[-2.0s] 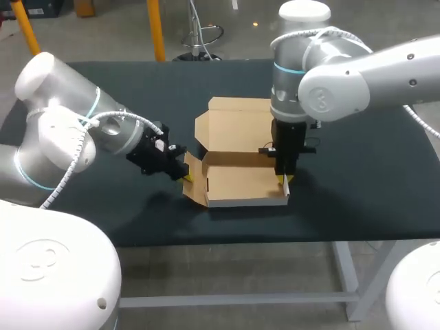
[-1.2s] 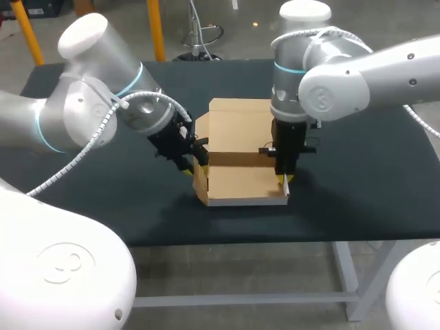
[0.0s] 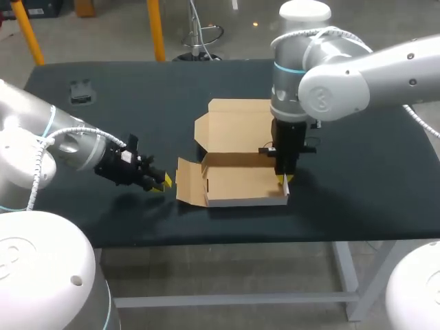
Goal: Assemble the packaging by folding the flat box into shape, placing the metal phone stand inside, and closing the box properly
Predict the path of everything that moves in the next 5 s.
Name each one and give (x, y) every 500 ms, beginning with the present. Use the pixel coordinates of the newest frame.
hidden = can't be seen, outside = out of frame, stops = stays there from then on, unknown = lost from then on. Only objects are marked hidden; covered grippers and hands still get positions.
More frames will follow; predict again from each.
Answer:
robot's left gripper: (163, 184) (163, 187) (172, 188) (181, 179) (191, 171) (197, 172) (200, 171) (205, 171) (209, 175) stops

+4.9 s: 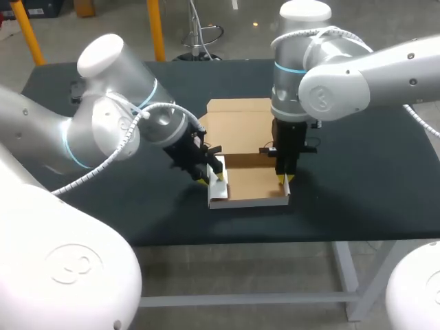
cardboard box: (244, 153) (244, 153) (243, 153) (243, 153) (243, 153) (243, 152) (243, 152) (243, 152) (241, 152) (236, 152) (232, 153)
robot's left gripper: (212, 177) (209, 177) (207, 178) (207, 179) (206, 180) (207, 180) (207, 179) (207, 179) (205, 178) (199, 178) (192, 179)
robot's right gripper: (287, 179) (286, 179) (286, 179) (286, 179) (286, 179) (283, 175) (294, 165) (308, 164) (310, 167) (328, 174) (335, 180)

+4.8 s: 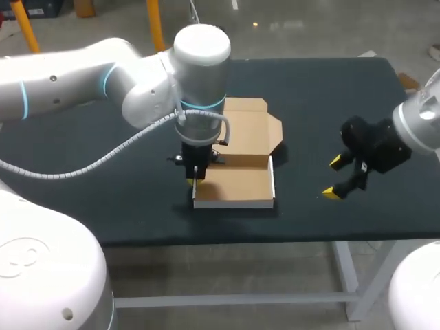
robot's left gripper: (194, 179) (192, 178) (196, 178) (195, 178) (198, 175) (201, 172) (186, 173) (163, 176) (146, 171) (133, 168) (122, 164)
robot's right gripper: (334, 177) (335, 182) (333, 183) (334, 184) (334, 184) (334, 183) (339, 181) (359, 174) (374, 172) (386, 165) (395, 159)

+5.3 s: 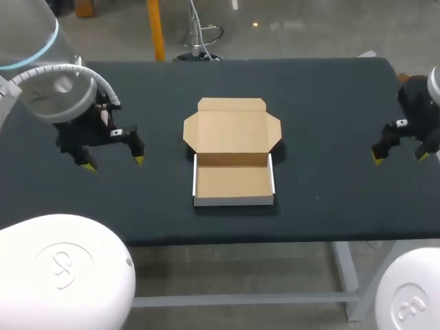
robot's left gripper: (115, 160) (110, 158) (109, 161) (109, 166) (104, 169) (101, 175) (99, 174) (97, 171) (94, 167) (94, 167) (90, 165)

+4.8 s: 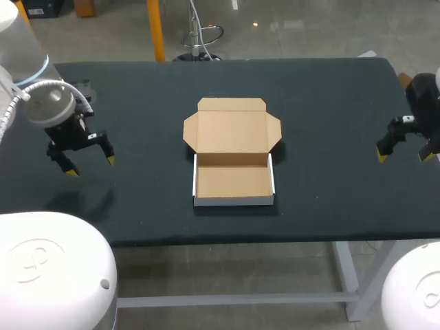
robot's left gripper: (92, 165) (91, 162) (90, 159) (90, 147) (90, 140) (90, 139) (90, 136) (84, 127) (82, 118) (80, 110) (79, 105)

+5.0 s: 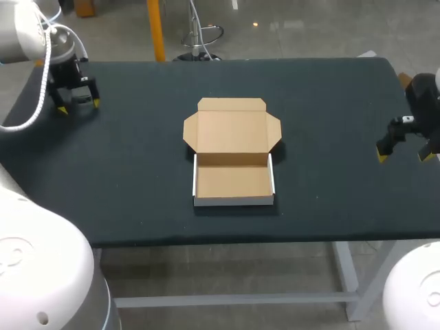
metal phone stand: (82, 92) (82, 92) (82, 92) (82, 92) (82, 92) (82, 92) (85, 93) (89, 95) (93, 97) (106, 99) (119, 105)
robot's left gripper: (79, 105) (80, 100) (80, 98) (80, 96) (81, 94) (81, 92) (83, 90) (92, 90) (94, 97) (103, 102) (121, 107)
robot's right gripper: (405, 155) (405, 155) (405, 155) (405, 155) (405, 155) (405, 155) (390, 147) (381, 159) (381, 168) stops

